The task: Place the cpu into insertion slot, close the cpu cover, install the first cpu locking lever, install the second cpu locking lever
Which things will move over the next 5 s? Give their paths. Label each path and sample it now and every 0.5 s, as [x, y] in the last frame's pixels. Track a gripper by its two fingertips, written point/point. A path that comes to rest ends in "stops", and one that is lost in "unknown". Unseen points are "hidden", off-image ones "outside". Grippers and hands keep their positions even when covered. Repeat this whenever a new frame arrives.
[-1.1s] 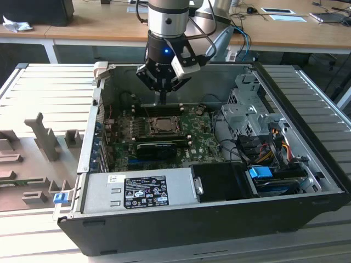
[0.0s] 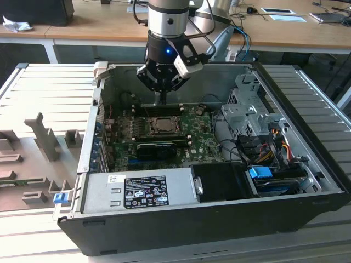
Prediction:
gripper: [163, 107]/[163, 107] [163, 107]/[163, 107] [162, 107]/[162, 107] [158, 108]/[158, 108] [157, 106]/[157, 106] [153, 109]/[152, 109] [148, 109]/[148, 109] [145, 110]/[145, 110] [141, 111]/[140, 111] [139, 112]/[138, 112] [137, 112]/[137, 112]

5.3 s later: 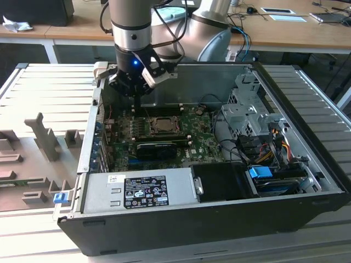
metal CPU locking lever: [147, 112] [147, 112] [147, 112] [148, 112] [152, 112] [161, 112] stops
gripper: [137, 109]/[137, 109] [137, 108]/[137, 108] [140, 108]/[140, 108] [143, 108]/[143, 108] [150, 108]/[150, 108] [155, 107]/[154, 107] [157, 111]/[157, 111] [158, 113]/[158, 113] [160, 112]/[160, 112] [162, 112]/[162, 112] [165, 112]/[164, 113]

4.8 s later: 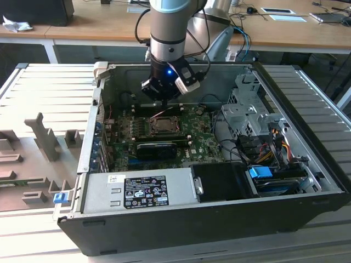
gripper: [164, 112]/[164, 112] [165, 113]/[165, 113] [166, 114]/[166, 114] [167, 115]/[167, 115] [168, 116]/[168, 116] [169, 117]/[168, 117] stops

